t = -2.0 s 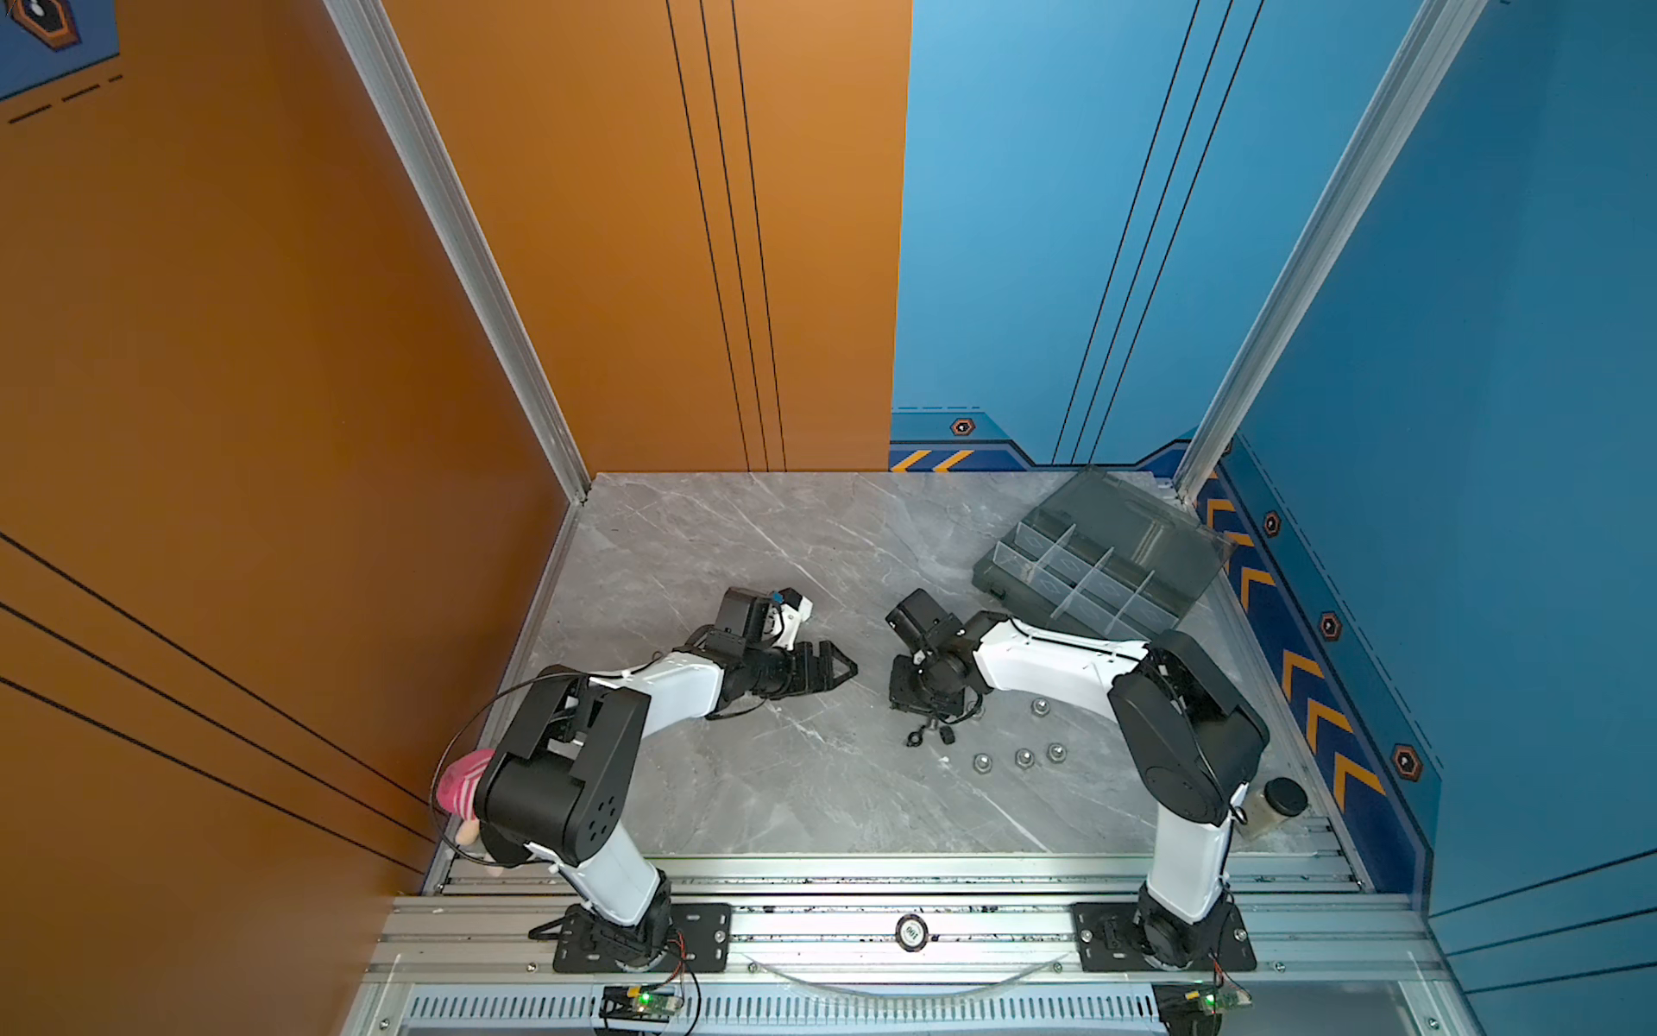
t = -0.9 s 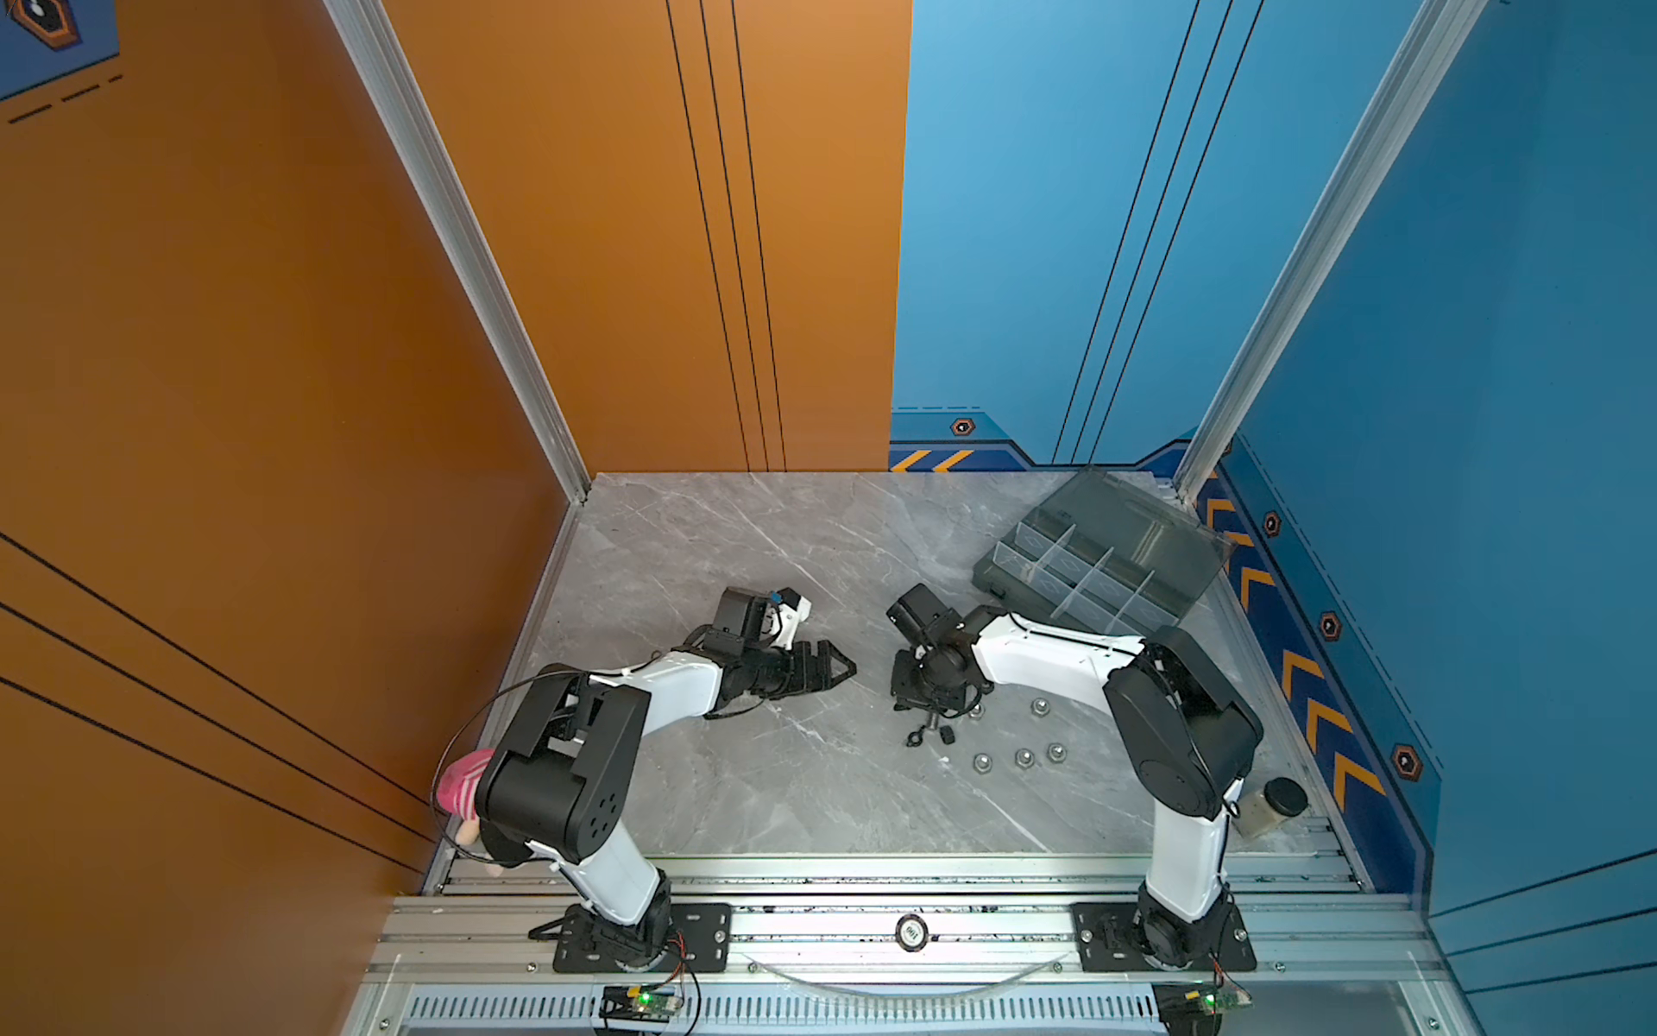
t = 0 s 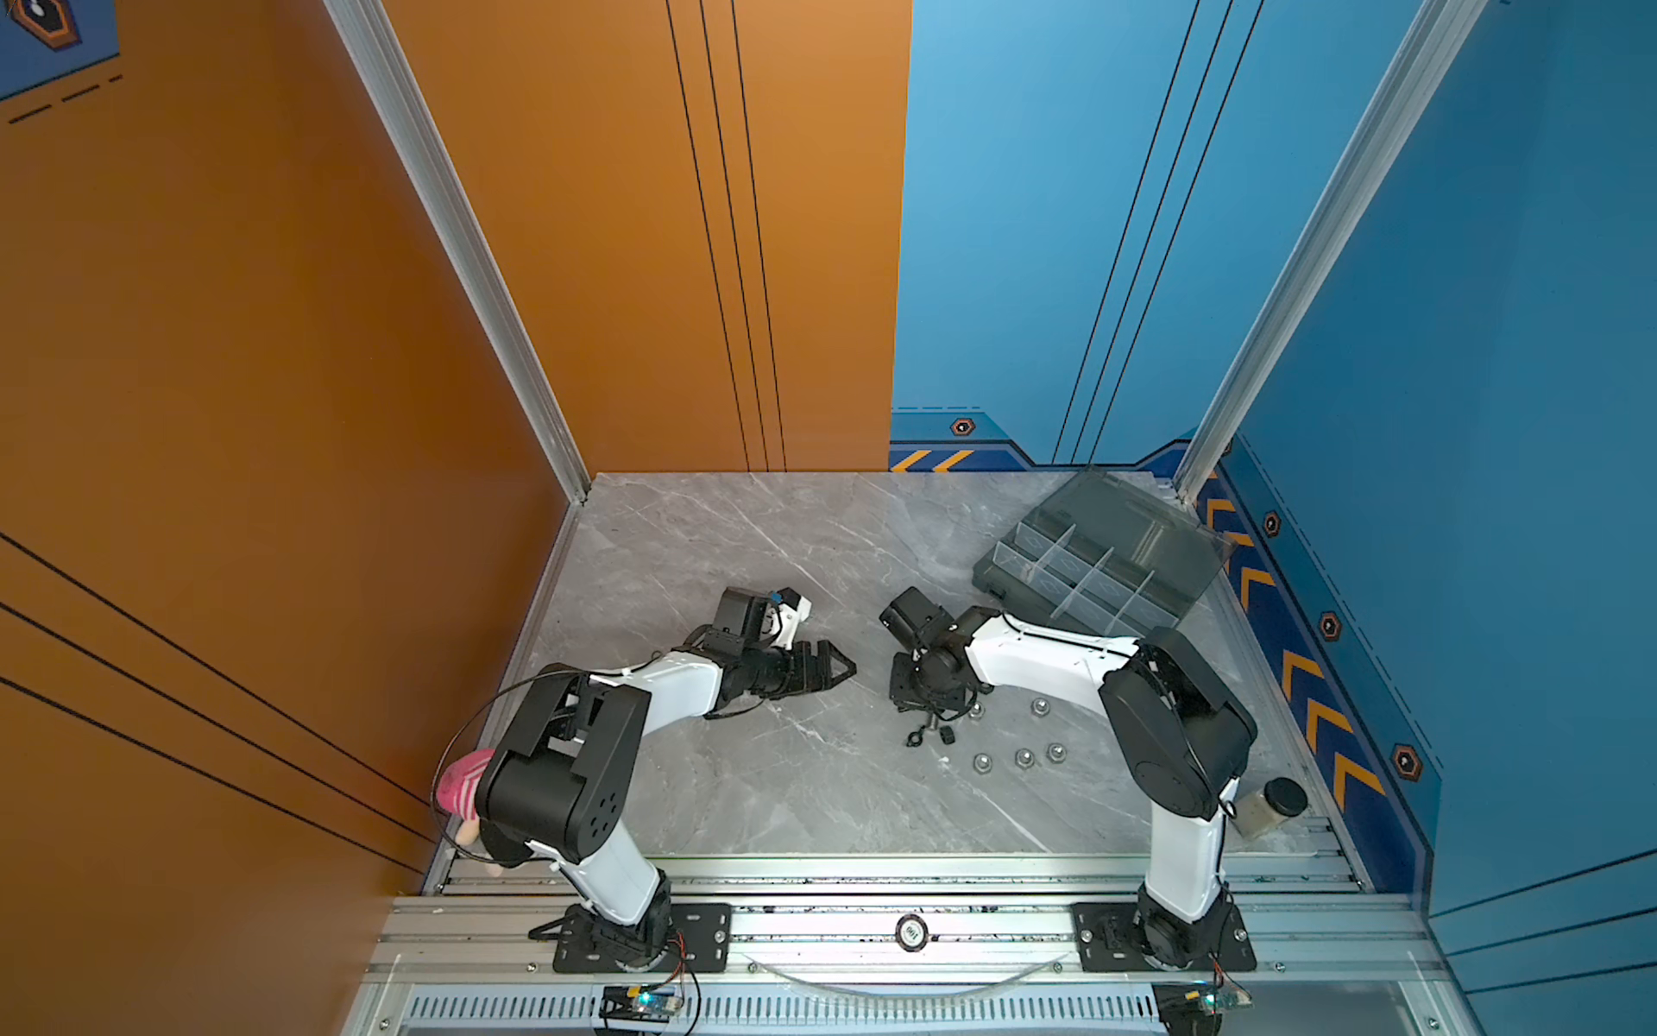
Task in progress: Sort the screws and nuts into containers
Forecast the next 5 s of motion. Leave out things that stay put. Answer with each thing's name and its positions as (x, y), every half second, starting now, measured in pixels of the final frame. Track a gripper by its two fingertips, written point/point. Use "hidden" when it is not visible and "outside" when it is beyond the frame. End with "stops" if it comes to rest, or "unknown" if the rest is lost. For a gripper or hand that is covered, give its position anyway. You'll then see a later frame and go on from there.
black bolt: (906, 704) (906, 704) (916, 694) (924, 684) hidden hidden (1072, 554) (1066, 564) (1061, 575) hidden (1061, 575)
robot's left gripper: (816, 678)/(854, 669) (816, 679)/(853, 671) (817, 674)/(855, 665) (817, 675)/(855, 664) (821, 670)/(857, 657) (825, 659)/(860, 645) (828, 656)/(864, 640) (829, 658)/(868, 641) (833, 657)/(871, 639) (830, 656)/(866, 636) (815, 657)/(851, 636)
robot's right gripper: (908, 701)/(916, 703) (909, 700)/(916, 702) (916, 692)/(920, 693) (927, 666)/(928, 667) (1058, 559)/(1060, 561) (1077, 543)/(1078, 545) (1070, 553)/(1071, 555) (1067, 556)/(1073, 561) (1064, 533)/(1078, 542) (956, 662)/(977, 670) (905, 705)/(928, 713)

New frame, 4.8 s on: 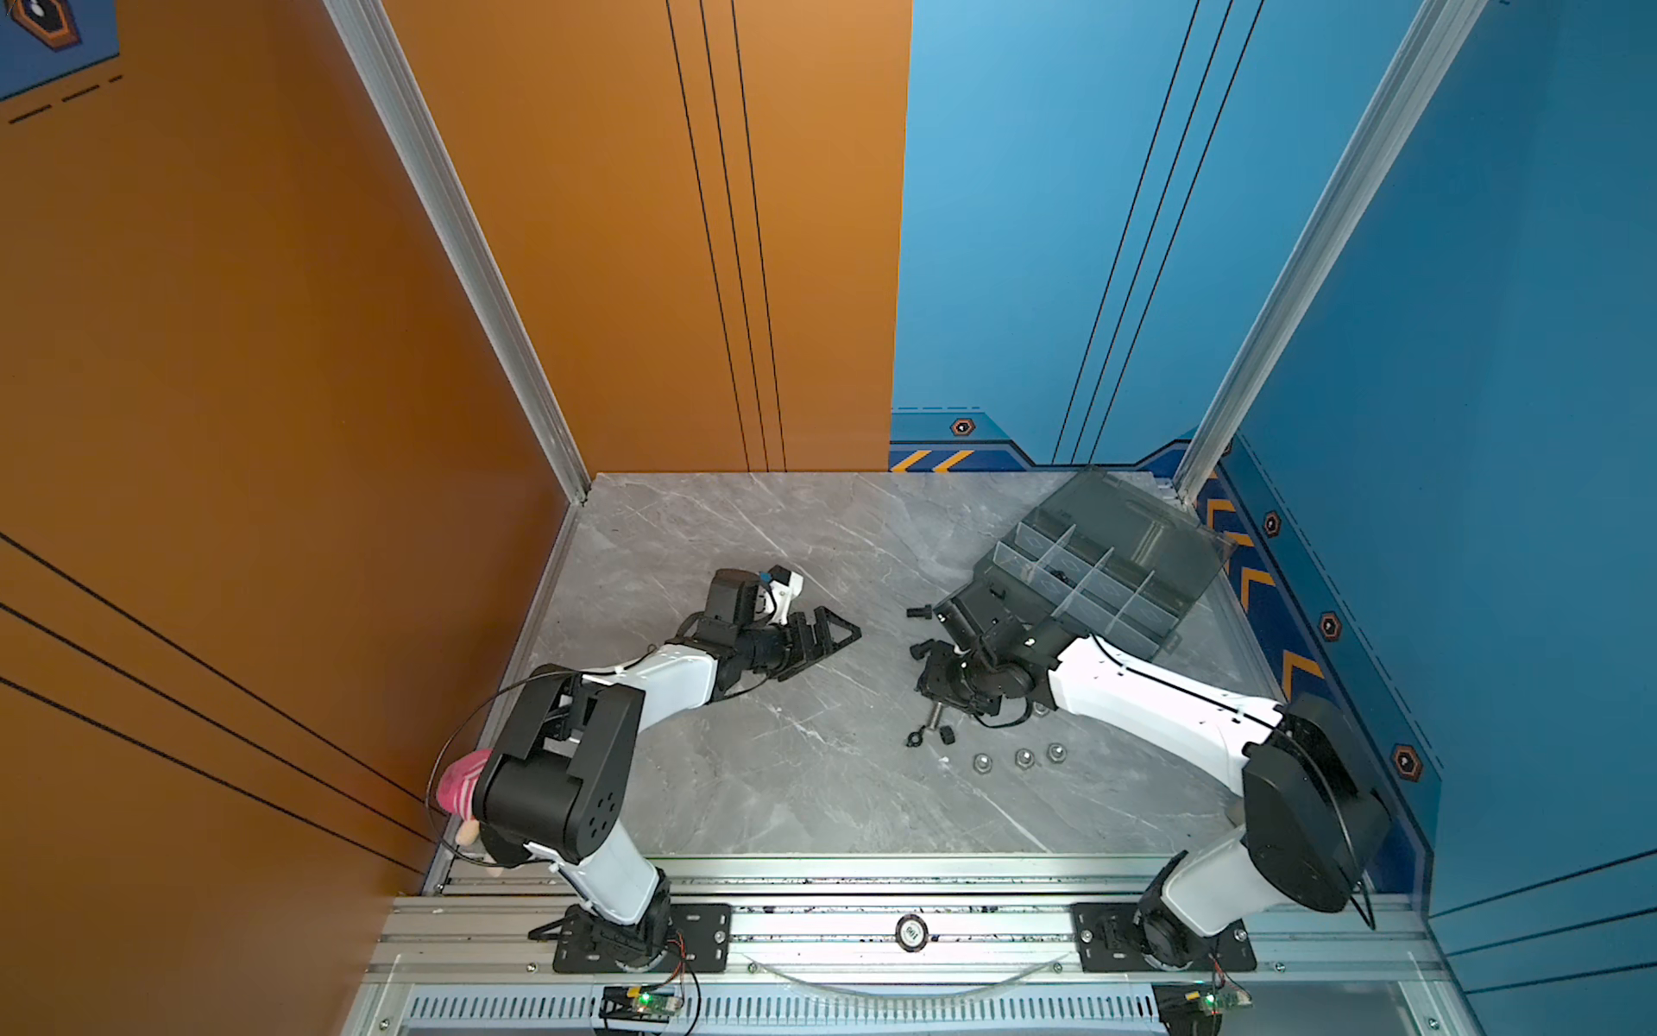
robot's right gripper: (919, 686)/(941, 695) (899, 703)/(922, 713) (890, 722)/(912, 731) (897, 730)/(918, 738) (901, 737)/(918, 744) (906, 743)/(916, 747) (911, 745)/(913, 746) (908, 741)/(909, 741) (933, 679)/(934, 679) (1064, 572)/(1065, 573) (1066, 559)/(1067, 559)

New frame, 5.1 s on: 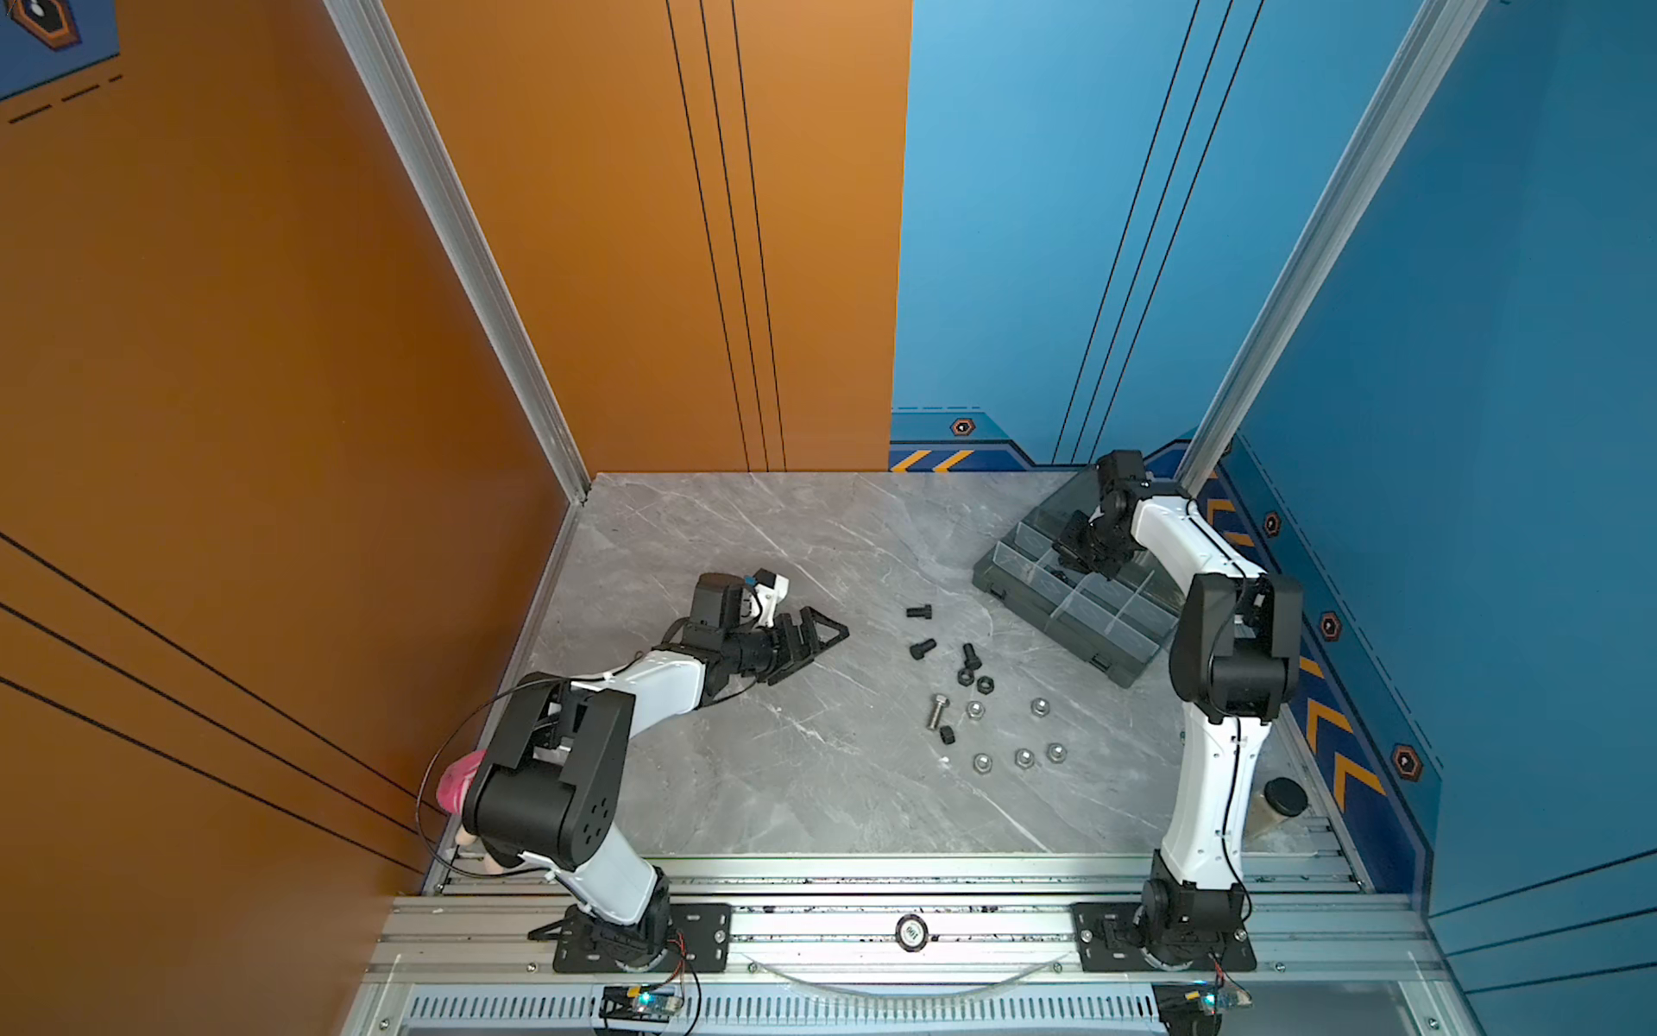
robot's right gripper: (1064, 562)/(1065, 563) (1060, 563)/(1069, 570) (1064, 547)/(1078, 557) (1004, 611)/(1023, 619) (954, 678)/(975, 682) (962, 677)/(984, 681) (985, 680)/(1008, 686) (989, 681)/(1012, 687) (981, 681)/(1003, 686) (974, 676)/(996, 682) (973, 674)/(991, 678)

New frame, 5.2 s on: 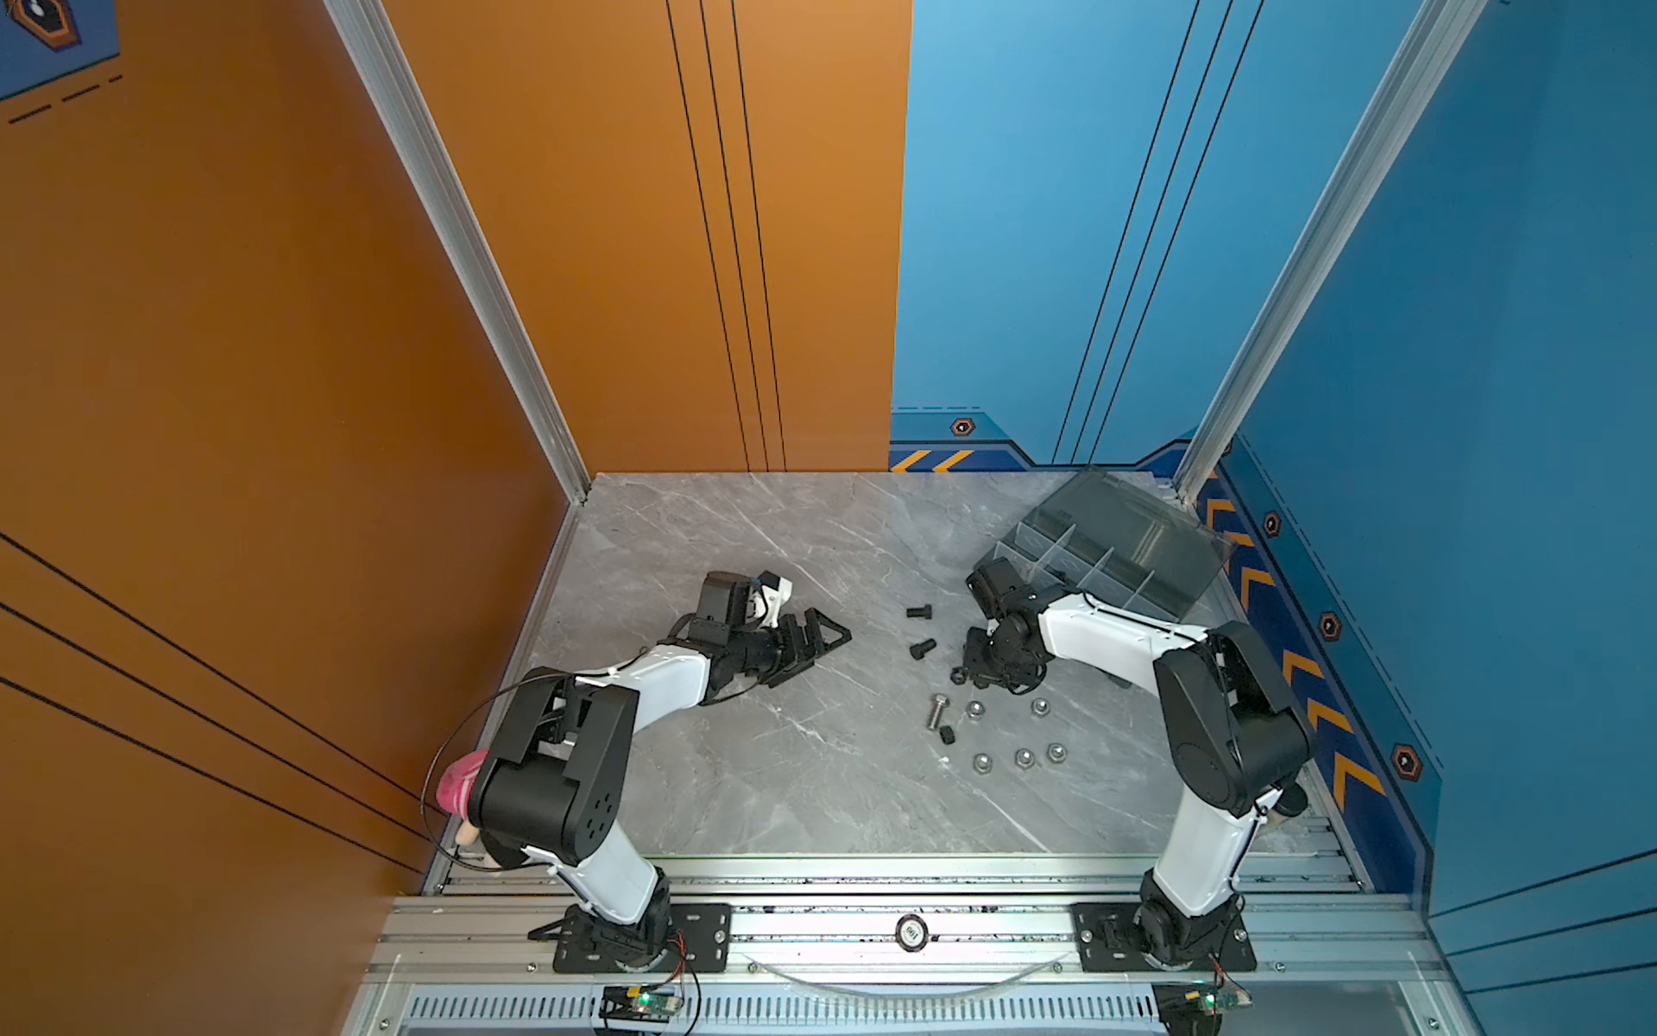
black nut: (979, 679) (986, 666) hidden hidden (1106, 578) (1106, 578) hidden hidden hidden hidden hidden
robot's right gripper: (976, 675)/(989, 678) (985, 657)/(997, 660) (1076, 594)/(1087, 601) (1112, 567)/(1122, 574) (1104, 572)/(1114, 579) (1102, 571)/(1114, 580) (1101, 573)/(1114, 581) (1102, 554)/(1119, 566) (1007, 594)/(1028, 604) (953, 653)/(976, 662) (948, 664)/(970, 673)

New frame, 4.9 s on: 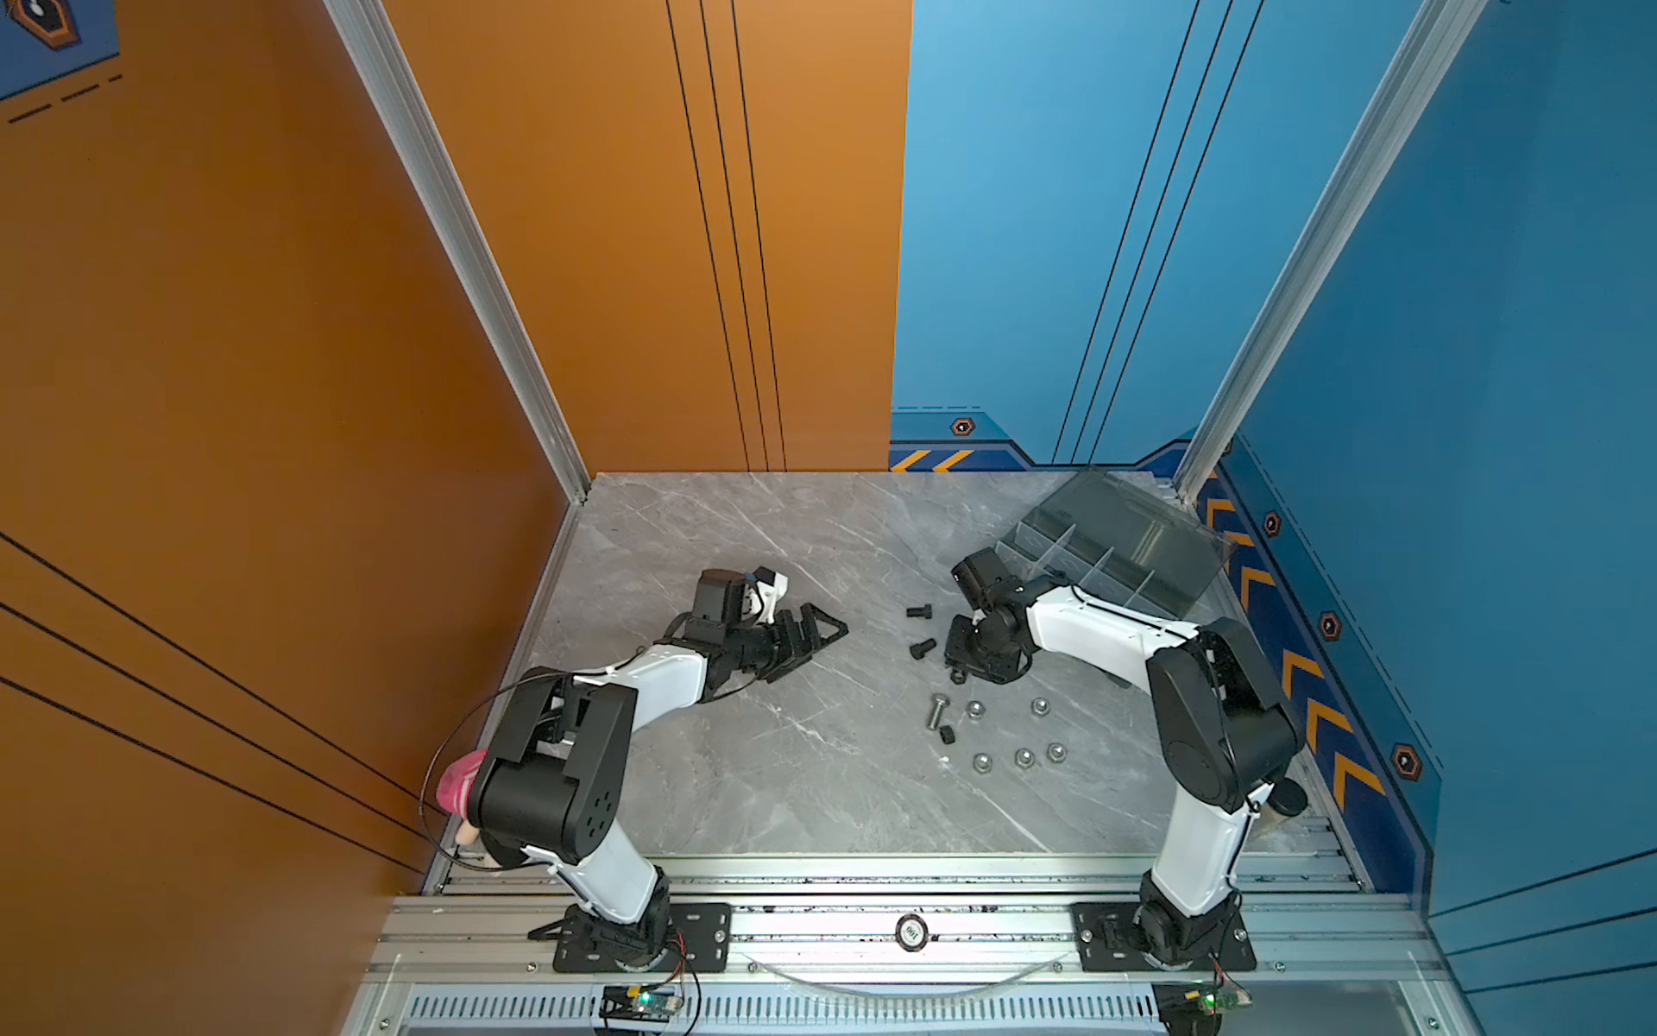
black nut: (958, 676) (958, 676) (958, 676) hidden hidden hidden (1100, 591) (1108, 603) stops
robot's right gripper: (949, 663)/(972, 672) (944, 666)/(966, 673) (948, 672)/(964, 677) (956, 668)/(966, 670) (1061, 601)/(1070, 607) (1109, 574)/(1118, 580) (1102, 583)/(1111, 589) (1099, 579)/(1118, 591) (1068, 580)/(1089, 591) (981, 678)/(1005, 682) (940, 722)/(962, 721)

